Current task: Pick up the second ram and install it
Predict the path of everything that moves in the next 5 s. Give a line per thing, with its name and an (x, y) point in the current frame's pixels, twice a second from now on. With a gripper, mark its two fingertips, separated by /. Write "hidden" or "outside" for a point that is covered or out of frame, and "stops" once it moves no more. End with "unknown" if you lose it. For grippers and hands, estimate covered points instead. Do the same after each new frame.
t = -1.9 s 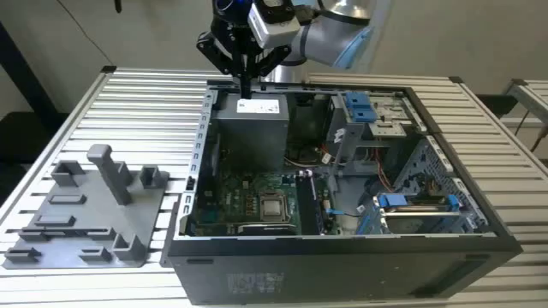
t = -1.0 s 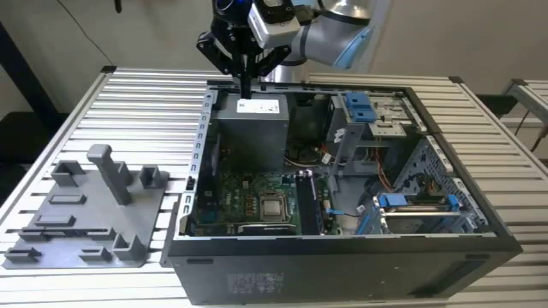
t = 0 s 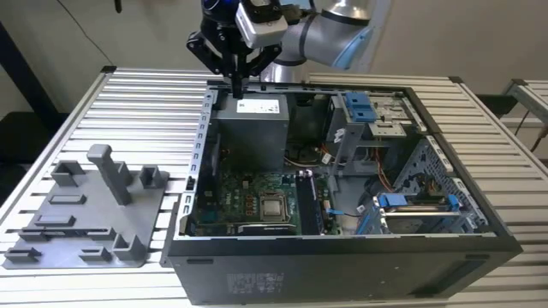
gripper: (239, 95)/(238, 95) (230, 95)/(230, 95) (223, 95)/(223, 95) (216, 95)/(215, 95) (212, 95)/(212, 95) (207, 95)/(207, 95) (204, 96)/(204, 95) (200, 96)/(199, 96) (198, 96)/(198, 96) (195, 96)/(194, 96) (191, 96)/(190, 96)

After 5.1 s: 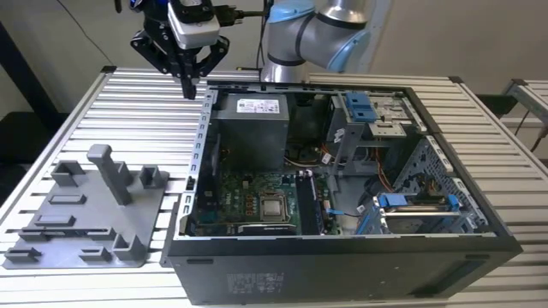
gripper: (190, 96)/(190, 96) (185, 96)/(184, 96) (177, 96)/(176, 96) (171, 96)/(170, 96) (164, 96)/(163, 96) (156, 96)/(155, 96) (148, 96)/(147, 96) (140, 96)/(139, 96) (133, 96)/(133, 96) (128, 96)/(128, 96) (123, 96)/(123, 96)

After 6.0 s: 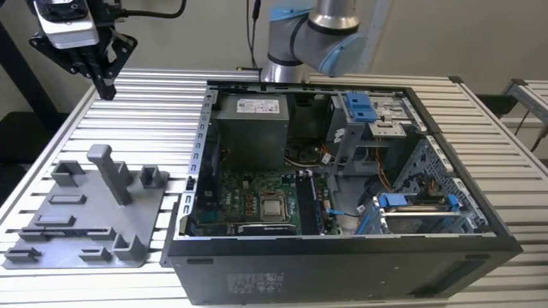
gripper: (108, 97)/(108, 97) (99, 97)/(99, 97) (92, 98)/(91, 98) (85, 98)/(84, 98) (75, 98)/(75, 98) (60, 99)/(60, 99) (47, 100)/(46, 100) (45, 100)/(44, 100) (44, 100)/(44, 100) (43, 104)/(42, 104) (41, 109)/(41, 109)

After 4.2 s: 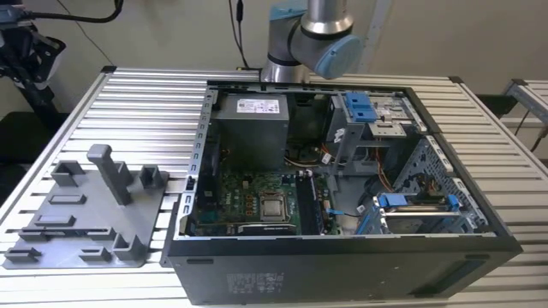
gripper: (44, 102)/(43, 102) (42, 106)/(42, 106) (39, 112)/(39, 112) (35, 120)/(34, 120) (30, 127)/(29, 127) (26, 135)/(25, 135) (22, 142)/(21, 142) (19, 147)/(18, 147) stops

